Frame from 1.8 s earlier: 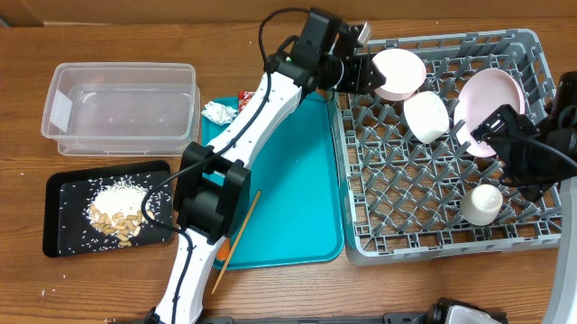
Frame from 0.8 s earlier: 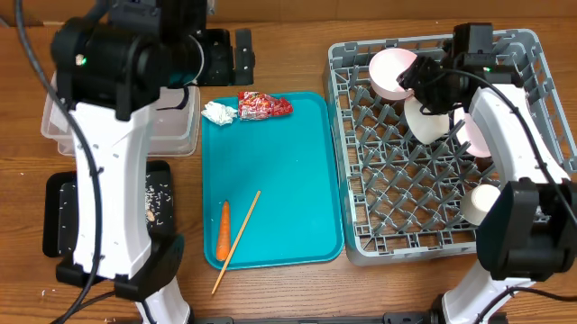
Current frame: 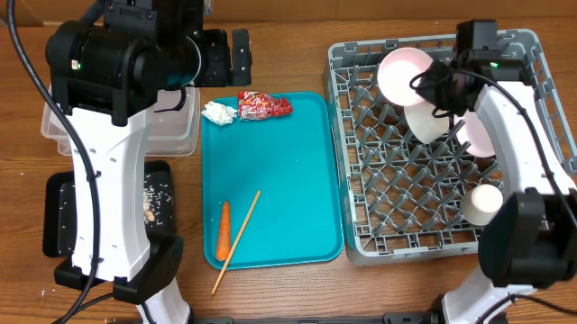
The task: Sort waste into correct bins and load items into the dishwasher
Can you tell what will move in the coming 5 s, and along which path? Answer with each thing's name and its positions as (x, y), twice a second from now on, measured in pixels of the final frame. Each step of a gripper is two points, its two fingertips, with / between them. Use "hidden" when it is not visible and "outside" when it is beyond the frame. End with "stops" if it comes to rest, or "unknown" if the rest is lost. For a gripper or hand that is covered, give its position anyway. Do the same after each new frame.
small pink bowl: (406, 76) (410, 80) (392, 95) (393, 102) (379, 111) (371, 121) hidden hidden (362, 141) stops
robot's right gripper: (428, 92)/(428, 92) (455, 99)/(456, 99) (415, 102)/(416, 102) (413, 105)/(413, 105) (400, 107)/(400, 107) (370, 136)/(377, 131) (343, 151)/(379, 127) (283, 180)/(310, 172) (260, 221)/(285, 222) (238, 223)/(264, 229) (237, 236)/(250, 240)

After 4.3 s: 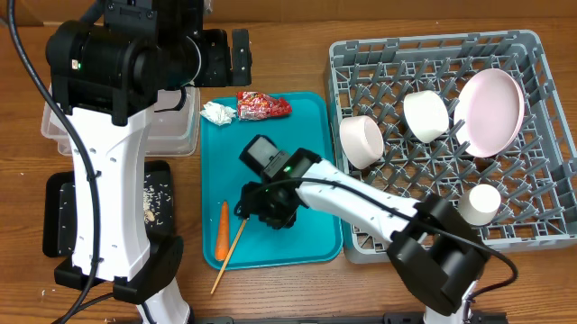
wooden chopstick: (236, 242) (236, 244) (249, 248) (275, 241) (277, 222) (270, 219) (273, 224) (295, 190) (347, 148) (371, 139) (386, 138)
robot's right gripper: (240, 220)/(267, 223) (230, 225)/(251, 232) (254, 238)/(261, 240) (287, 224)/(291, 224) (277, 179)/(279, 179) (267, 196)/(287, 198) (271, 217)/(276, 218) (302, 186)/(302, 186) (348, 136)/(348, 136) (398, 126)/(399, 126) (406, 126)/(407, 126)

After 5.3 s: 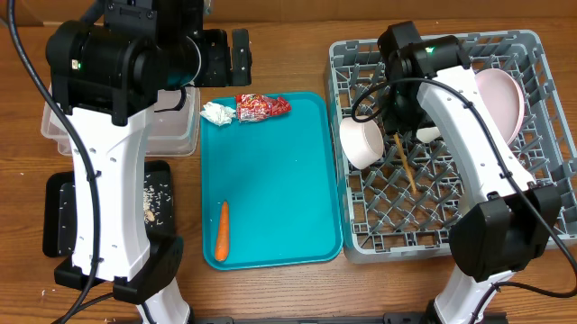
wooden chopstick: (397, 138) (394, 159) (392, 166) stops
red wrapper: (264, 106) (264, 106) (264, 106) (264, 106) (264, 106) (259, 103) (251, 97) (243, 92) (190, 105) (134, 121) (137, 124)
robot's left gripper: (192, 63)/(250, 59) (192, 63)/(250, 59) (200, 64)/(257, 60) (213, 66)/(268, 64) (252, 91)/(290, 91) (274, 111)/(301, 114) (285, 106)/(286, 106) (269, 108)/(269, 108) (191, 41)/(192, 41) (150, 119)/(170, 113) (215, 85)/(261, 85)
robot's right gripper: (396, 132)/(419, 126) (295, 156)/(322, 149) (271, 133)/(301, 131) (358, 97)/(394, 108) (420, 78)/(464, 99) stops

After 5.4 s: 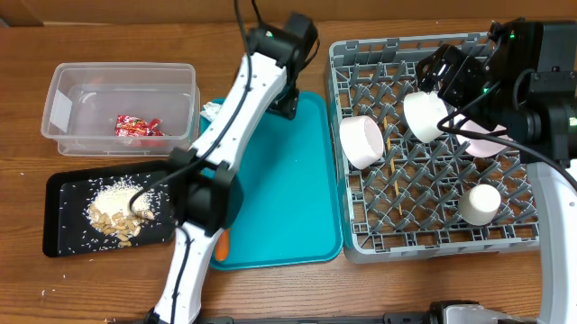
crumpled white napkin: (217, 113) (216, 110) (216, 109) (217, 110) (218, 116) (210, 117) (160, 93) (135, 102) hidden (131, 105) (131, 105)
robot's left gripper: (238, 102)/(275, 112) (214, 124)/(242, 129) (216, 130)/(243, 137) (213, 109)/(242, 112) (208, 110)/(225, 110) (217, 103)/(223, 104) (139, 70)/(160, 69) (110, 89)/(162, 79) (134, 166)/(189, 156) (194, 237)/(234, 227) (209, 250)/(229, 243)

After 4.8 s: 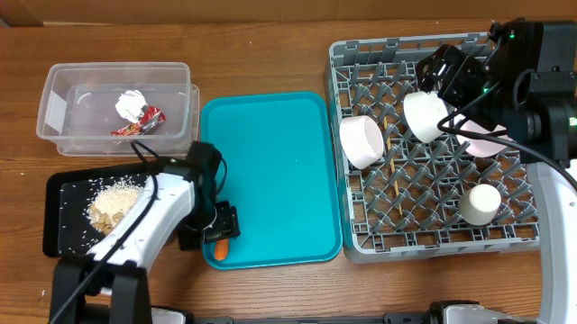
orange carrot: (223, 232) (214, 240) (184, 211) (128, 209) (113, 231) (112, 237) stops
robot's left gripper: (203, 248)/(233, 240) (213, 255)/(222, 253) (181, 218)/(192, 215) (128, 227)/(135, 218) (111, 231)/(135, 190) (96, 140)/(146, 117) (128, 100)/(179, 87) stops
robot's right gripper: (418, 82)/(462, 103) (418, 82)/(462, 103) (418, 82)/(462, 103) (418, 82)/(462, 103) (418, 82)/(462, 103) (418, 82)/(462, 103) (418, 82)/(462, 103) (472, 68)/(524, 86) (435, 161)/(476, 173) (425, 180)/(459, 188) (427, 181)/(460, 188)

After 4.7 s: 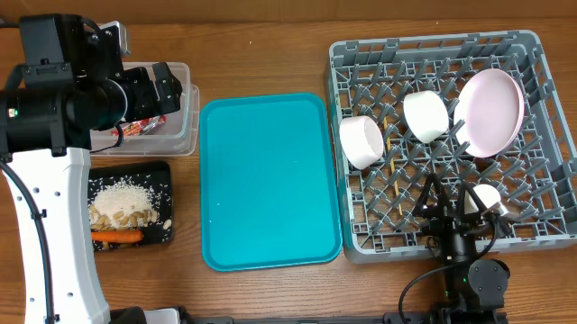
large pink plate: (490, 112) (490, 112) (490, 112) (490, 112) (490, 112) (490, 112) (490, 112) (490, 112) (490, 112) (489, 112) (449, 96)
robot's left gripper: (129, 101)/(179, 86) (129, 101)/(179, 86) (132, 103)/(183, 90) (88, 103)/(158, 99) (96, 194)/(156, 183) (117, 205)/(170, 194) (126, 198)/(175, 187) stops

